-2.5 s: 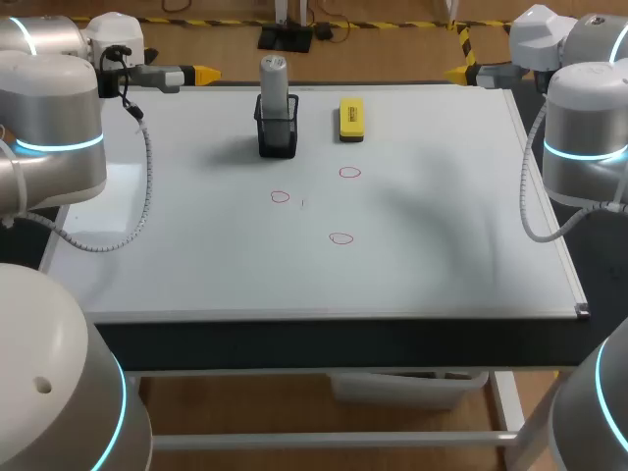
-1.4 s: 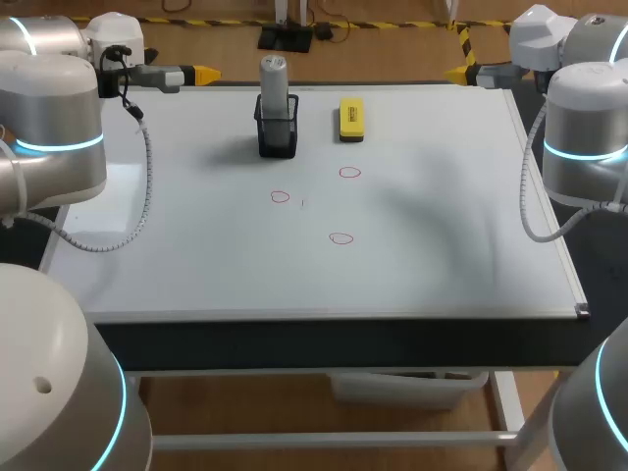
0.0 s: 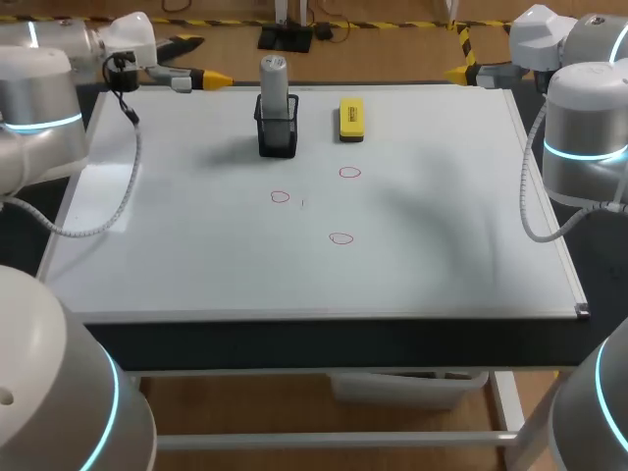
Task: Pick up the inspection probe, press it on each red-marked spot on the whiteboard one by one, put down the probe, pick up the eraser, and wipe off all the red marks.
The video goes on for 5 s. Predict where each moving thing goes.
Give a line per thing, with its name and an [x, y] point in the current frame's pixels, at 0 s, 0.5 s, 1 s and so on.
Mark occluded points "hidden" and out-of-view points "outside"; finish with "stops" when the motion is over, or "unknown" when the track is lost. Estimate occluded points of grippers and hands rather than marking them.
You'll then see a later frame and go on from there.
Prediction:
grey cylindrical inspection probe: [276, 102] [276, 102] [276, 102] [276, 102] [276, 102] [276, 102] [276, 102] [276, 102] [275, 100] [272, 93] [272, 81]
robot's left gripper: [215, 57] [229, 64] [248, 65] [268, 71] [284, 72] [288, 75] [288, 78] [289, 77] [287, 76] [284, 69] [285, 57]

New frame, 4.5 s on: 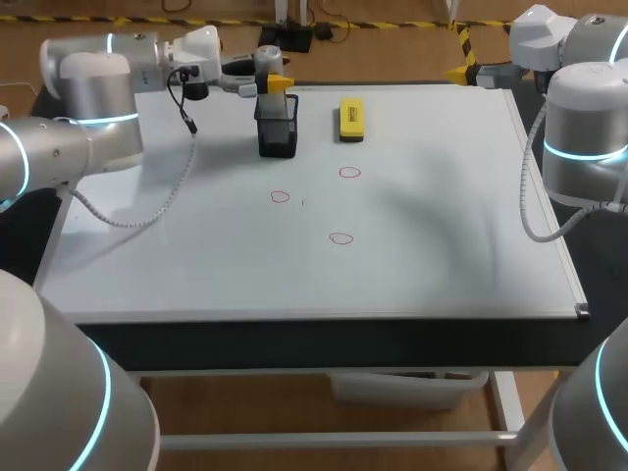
grey cylindrical inspection probe: [272, 93] [272, 81] [269, 70] [249, 67] [230, 64] [203, 74] [178, 89] [174, 92] [169, 95] stops
robot's left gripper: [284, 69] [285, 57] [285, 43] [280, 29] [249, 30] [210, 48] [184, 63] [178, 68] stops
robot's right gripper: [476, 53] [476, 53] [476, 53] [476, 53] [476, 53] [476, 53] [476, 53] [476, 53] [478, 60] [472, 58] [447, 58]

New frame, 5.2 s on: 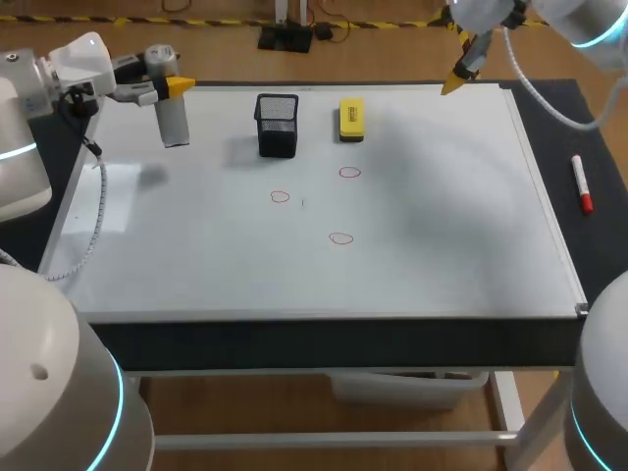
robot's right gripper: [436, 59] [416, 65] [407, 69] [407, 69] [395, 74] [367, 90] [357, 102] [354, 111] [355, 117] stops

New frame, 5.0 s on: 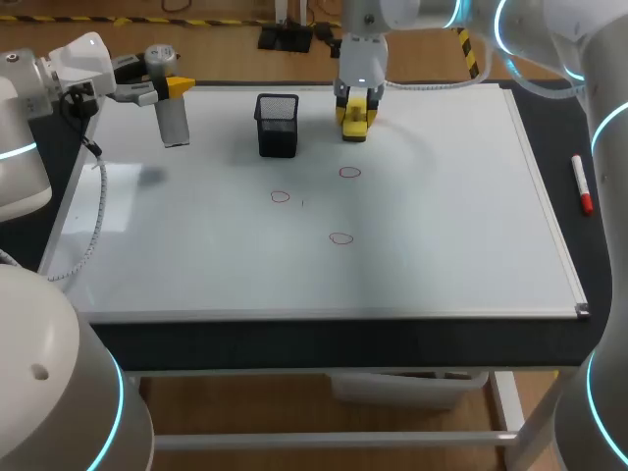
grey cylindrical inspection probe: [168, 96] [168, 96] [168, 96] [168, 96] [168, 96] [168, 96] [169, 96] [170, 95] [192, 107] [229, 128] [256, 143]
yellow whiteboard eraser: [355, 120] [368, 113] [398, 125] [429, 138] [455, 153] [468, 160] stops
robot's left gripper: [177, 68] [177, 68] [177, 68] [177, 68] [177, 68] [177, 68] [177, 68] [177, 68] [197, 78] [238, 105] [271, 120]
robot's right gripper: [357, 120] [369, 113] [405, 117] [432, 135] [457, 152] [472, 161] stops

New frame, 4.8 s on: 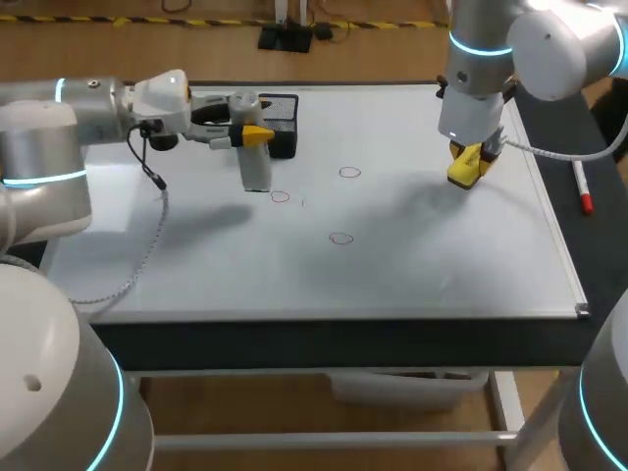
grey cylindrical inspection probe: [250, 140] [266, 148] [270, 152] [272, 155] [273, 156] [273, 156] [250, 144] [221, 129] [193, 120] [164, 121] [160, 122]
yellow whiteboard eraser: [470, 164] [470, 164] [470, 164] [470, 164] [470, 164] [470, 164] [470, 164] [470, 164] [470, 164] [470, 164] [457, 164]
robot's left gripper: [263, 115] [280, 124] [283, 127] [286, 131] [287, 132] [287, 132] [282, 124] [246, 105] [200, 93] [172, 93] [169, 94]

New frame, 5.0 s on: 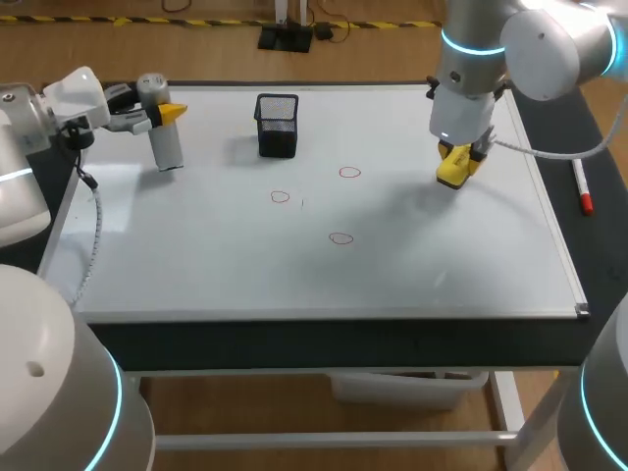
yellow whiteboard eraser: [457, 164] [407, 168] [351, 169] [302, 175] [272, 187] [271, 189] [278, 192] [291, 191] [311, 186] [352, 169] [392, 152]
robot's right gripper: [460, 163] [409, 167] [351, 167] [302, 173] [272, 185] [272, 188] [279, 191] [295, 190] [305, 186] [335, 163] [393, 152]

